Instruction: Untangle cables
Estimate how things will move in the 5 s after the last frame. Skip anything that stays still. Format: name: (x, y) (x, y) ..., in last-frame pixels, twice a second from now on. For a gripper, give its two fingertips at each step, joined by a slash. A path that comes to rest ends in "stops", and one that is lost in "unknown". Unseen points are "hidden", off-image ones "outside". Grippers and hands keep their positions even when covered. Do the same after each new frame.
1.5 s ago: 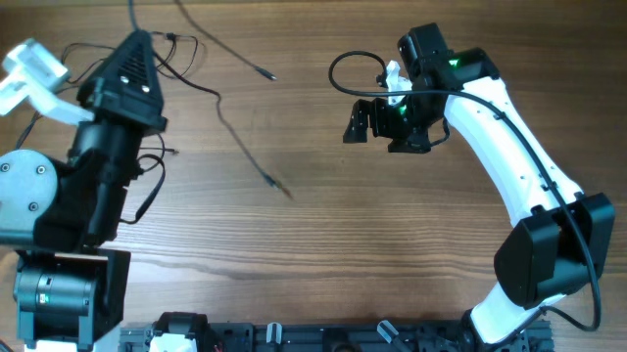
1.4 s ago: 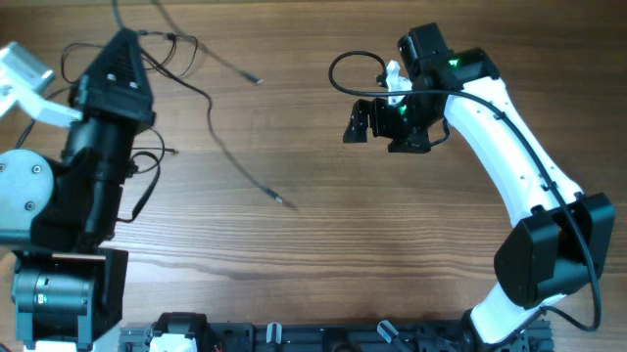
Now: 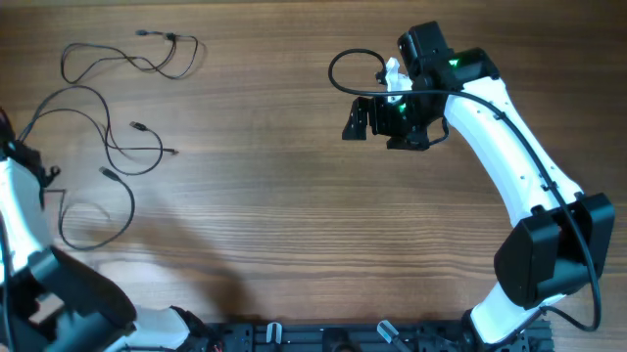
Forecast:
thick black USB cable: (90, 209) (90, 209) (91, 208) (96, 201) (100, 191) (100, 186) (99, 188) (100, 191) (100, 194) (102, 226) (100, 238)
robot's left gripper: (14, 191)/(14, 191) (85, 236)/(92, 217) (134, 195)/(134, 195) (119, 235)/(141, 192) (64, 204)/(85, 156) (94, 176)/(110, 149) (97, 171)/(120, 160) (105, 158)/(121, 152) (113, 152)/(113, 152) (99, 183)/(99, 182) (88, 210)/(88, 209)

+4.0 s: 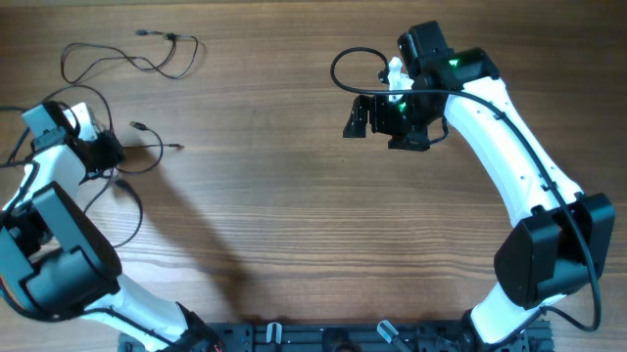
thick black USB cable: (100, 194) (102, 226) (100, 238) (97, 232) (89, 228) (77, 222) (72, 219) (67, 217) stops
robot's left gripper: (113, 152)/(113, 152) (99, 183)/(99, 182) (88, 210)/(88, 209) (89, 228)/(104, 185) (107, 228)/(118, 197) (115, 259)/(112, 226) (95, 251)/(93, 232) (96, 222)/(96, 222) (86, 225)/(102, 179) (163, 184)/(204, 161) (162, 209)/(206, 190)
robot's right gripper: (345, 134)/(388, 144) (345, 132)/(387, 142) (345, 132)/(387, 142) (345, 132)/(387, 142) (344, 129)/(386, 140) (344, 129)/(386, 139) (344, 130)/(387, 141) (344, 129)/(386, 141) (344, 130)/(387, 141) (380, 135)/(427, 146) (470, 230)/(532, 233)

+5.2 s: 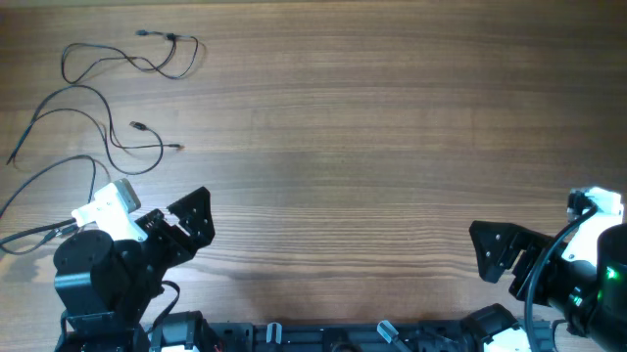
robot's left gripper: (162, 209)/(206, 190) (162, 209)/(206, 190) (162, 209)/(206, 190) (162, 209)/(206, 190) (162, 209)/(206, 190) (162, 209)/(206, 190) (162, 209)/(206, 190) (173, 207)/(228, 215) (193, 193)/(243, 209) (178, 184)/(231, 194) (158, 186)/(211, 186)
robot's right gripper: (473, 226)/(530, 242) (498, 203)/(554, 228) (433, 198)/(486, 181) (433, 188)/(484, 175) (454, 181)/(508, 177) stops

